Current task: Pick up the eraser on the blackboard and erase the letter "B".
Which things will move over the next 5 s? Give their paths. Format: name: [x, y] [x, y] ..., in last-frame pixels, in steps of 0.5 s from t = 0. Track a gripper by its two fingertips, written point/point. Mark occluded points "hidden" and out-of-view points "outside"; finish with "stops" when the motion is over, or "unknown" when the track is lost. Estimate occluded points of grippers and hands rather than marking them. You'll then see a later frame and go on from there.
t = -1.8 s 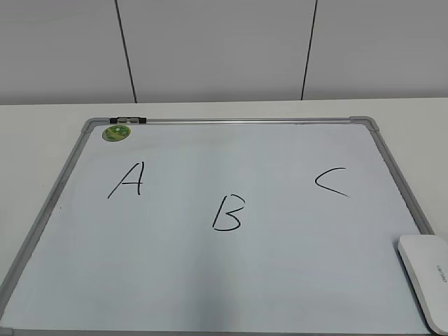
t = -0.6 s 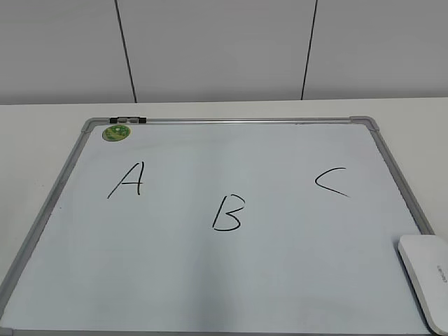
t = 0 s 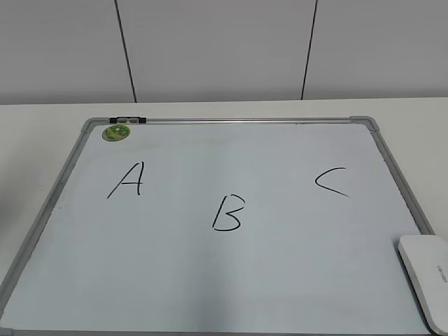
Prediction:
robot's left gripper: outside outside/[25, 137] [28, 137]/[57, 137] [49, 171]/[75, 172] [62, 168]/[85, 168] [69, 176]/[85, 176] [77, 175]/[79, 175] stops
robot's right gripper: outside outside outside outside outside outside outside outside outside outside [433, 297]/outside

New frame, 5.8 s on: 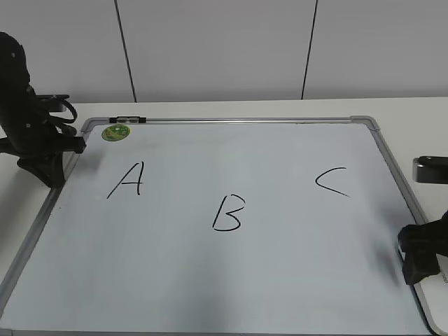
white eraser: [435, 284] [435, 284] [435, 284] [419, 270] [382, 237] [345, 204] [297, 187] [272, 203] [253, 213] [228, 229] [237, 221]
robot's right gripper: [410, 282]/outside [413, 278]/outside [414, 281]/outside [416, 285]/outside [417, 279]/outside [350, 205]/[386, 199] [270, 187]/[301, 180] [252, 206]/[281, 197] [224, 220]/[253, 207] [192, 242]/[221, 224] [221, 220]/[252, 208]

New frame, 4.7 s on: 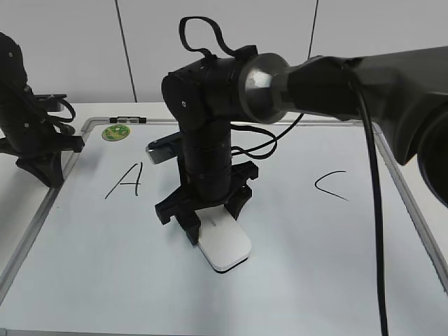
white eraser: [218, 236] [256, 207] [295, 168] [357, 184] [405, 196] [407, 201] [402, 213] [402, 216] stops
robot's left gripper: [78, 174]/[80, 174] [80, 173]/[82, 173] [80, 173]/[82, 173] [80, 173]/[82, 173] [80, 173]/[82, 173] [80, 173]/[83, 173] [80, 173]/[83, 173] [80, 173]/[83, 173] [80, 173]/[83, 173] [77, 174]/[84, 173] [58, 154]/[86, 154]
robot's right gripper: [200, 236]/[230, 219] [240, 209]/[270, 198] [274, 166]/[305, 154] [359, 176]/[395, 169] [384, 196]/[421, 195] [383, 195]/[420, 194] [380, 214]/[415, 214] [380, 217]/[417, 216] [380, 212]/[422, 210] [373, 172]/[414, 171] [375, 173]/[414, 172]

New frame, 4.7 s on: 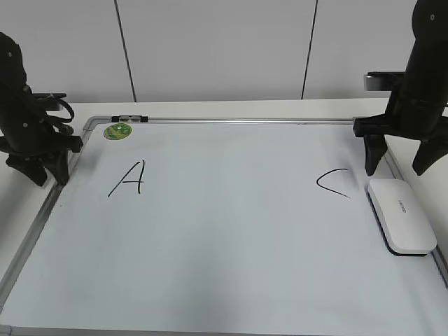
robot's left gripper: [68, 173]/[87, 173] [51, 141]/[81, 142] [35, 129]/[67, 130] outside/[27, 104] outside outside outside outside outside outside outside
robot's right gripper: [373, 173]/[414, 172] [375, 173]/[414, 172] [392, 138]/[434, 138] [432, 168]/outside outside outside outside outside outside outside outside

